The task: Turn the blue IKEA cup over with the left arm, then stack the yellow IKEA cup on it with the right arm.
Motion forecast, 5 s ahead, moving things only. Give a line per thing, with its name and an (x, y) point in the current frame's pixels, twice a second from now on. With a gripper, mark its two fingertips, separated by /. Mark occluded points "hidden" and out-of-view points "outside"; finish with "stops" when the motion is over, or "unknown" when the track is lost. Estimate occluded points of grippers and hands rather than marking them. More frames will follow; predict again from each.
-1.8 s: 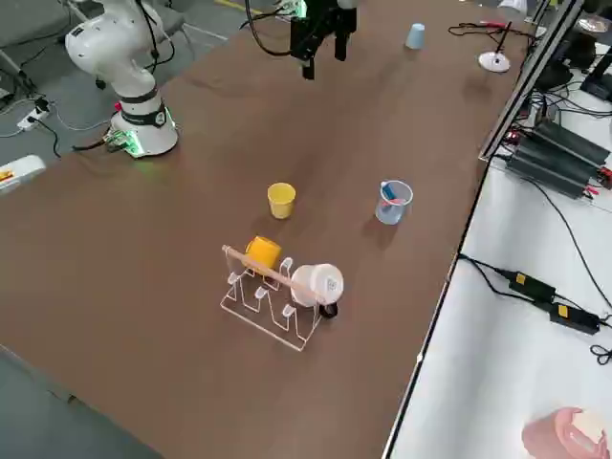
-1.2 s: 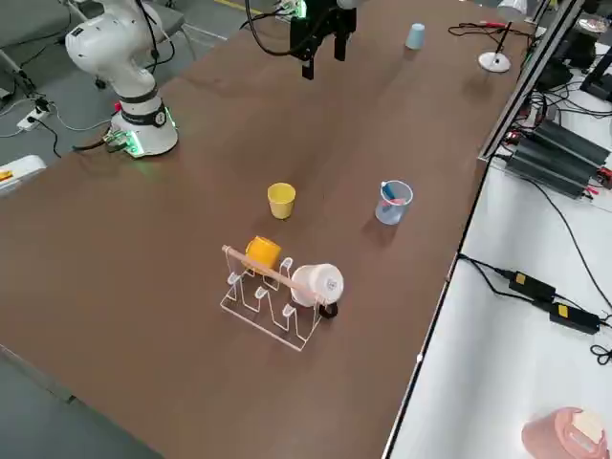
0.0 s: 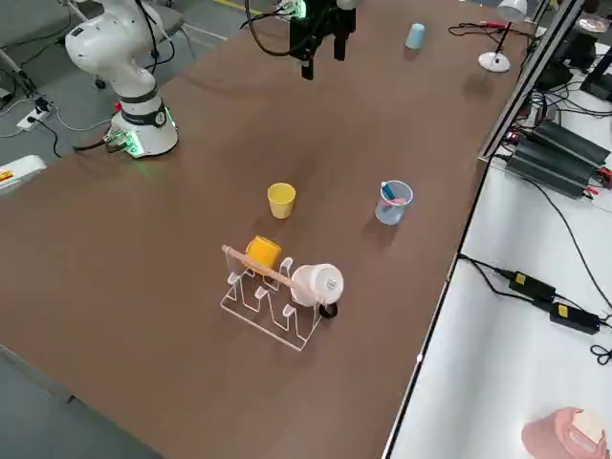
light blue plastic cup: (415, 36) (415, 36) (415, 36) (415, 36) (415, 37) (416, 37) (416, 38) (417, 38) (418, 36) (424, 24) (430, 13)
robot's left gripper: outside outside outside/(441, 5) (423, 11)/(439, 19) (413, 22)/(429, 29) (412, 31)/(429, 38) (410, 36)/(427, 43) (407, 39)/(424, 46) (411, 39)/(424, 45) (423, 20)/(437, 25) (422, 14)/(435, 20)

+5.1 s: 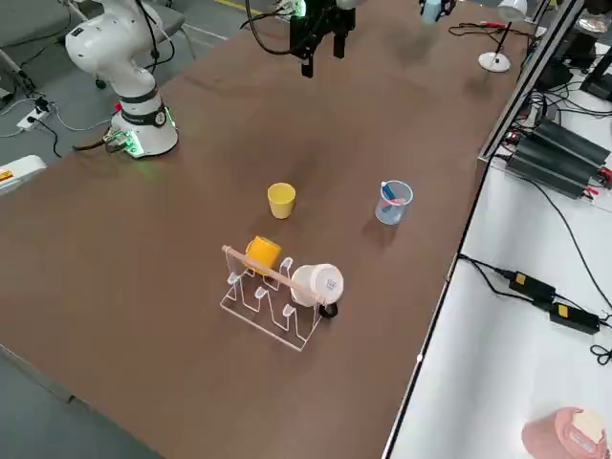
light blue plastic cup: (431, 11) hidden hidden hidden (390, 18) hidden hidden hidden hidden hidden hidden
robot's left gripper: (422, 13)/(436, 19) (422, 3)/(437, 8) outside outside/(436, 1) (388, 20)/(404, 22) (369, 43)/(384, 47) (353, 59)/(364, 65) (361, 71)/(370, 76) (354, 77)/(361, 81) (351, 86)/(358, 90) (349, 86)/(357, 91)
robot's right gripper: (308, 75)/(337, 57) (308, 75)/(337, 57) (308, 75)/(337, 57) (308, 75)/(336, 58) (308, 76)/(336, 58) (309, 77)/(338, 60) (320, 107)/(347, 89) (326, 128)/(350, 109) (316, 131)/(337, 112) (309, 146)/(328, 126) (284, 177)/(304, 158)

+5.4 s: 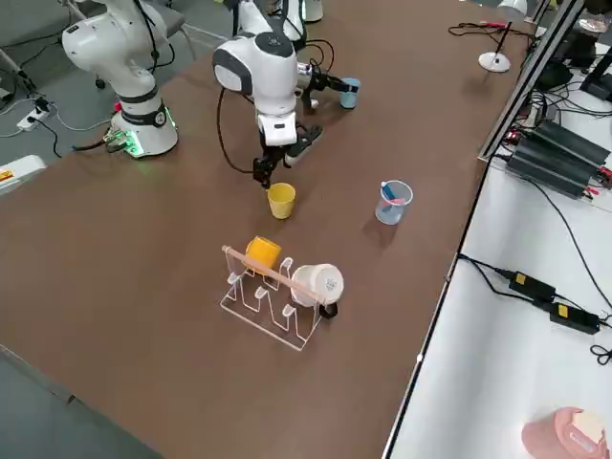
yellow plastic cup: (281, 201) (281, 201) (281, 201) (281, 201) (281, 201) (281, 201) (284, 204) (287, 208) (316, 171) (344, 135) (366, 104)
robot's left gripper: (350, 85)/(358, 90) (352, 74)/(361, 77) (356, 49)/(368, 49) (388, 8)/(410, 0) outside outside outside outside outside outside outside
robot's right gripper: (268, 185)/(287, 167) (264, 193)/(283, 174) (256, 205)/(276, 186) (261, 207)/(280, 188) (266, 210)/(284, 191) (266, 218)/(284, 199) (269, 219)/(282, 206) (278, 214)/(279, 213) (293, 202)/(294, 202) (331, 158)/(332, 157) (362, 102)/(362, 101)

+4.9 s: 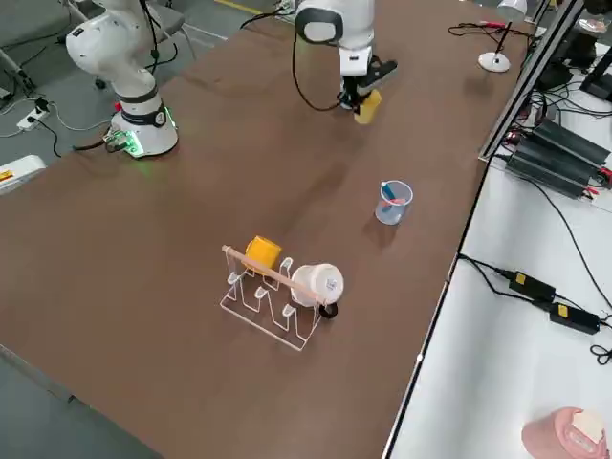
yellow plastic cup: (367, 106) (363, 95) (359, 83) (356, 74) (357, 75) (357, 75) (356, 78) (354, 83) (352, 88) stops
robot's right gripper: (358, 112)/(358, 112) (362, 78)/(363, 77) (350, 79)/(350, 78) (348, 75)/(349, 75) (349, 83)/(350, 83) (350, 82)/(351, 82) (347, 76)/(348, 76) (346, 79)/(347, 79) (342, 82)/(356, 76) (349, 89)/(369, 79) (351, 98)/(368, 86)

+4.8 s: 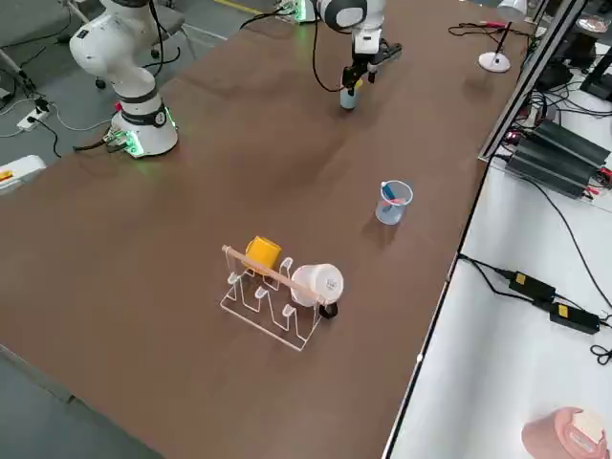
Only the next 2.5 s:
robot's right gripper: (351, 95)/(370, 83) (352, 112)/(364, 97) (342, 144)/(357, 129) (312, 138)/(338, 122) (311, 110)/(340, 92) (311, 91)/(339, 73)

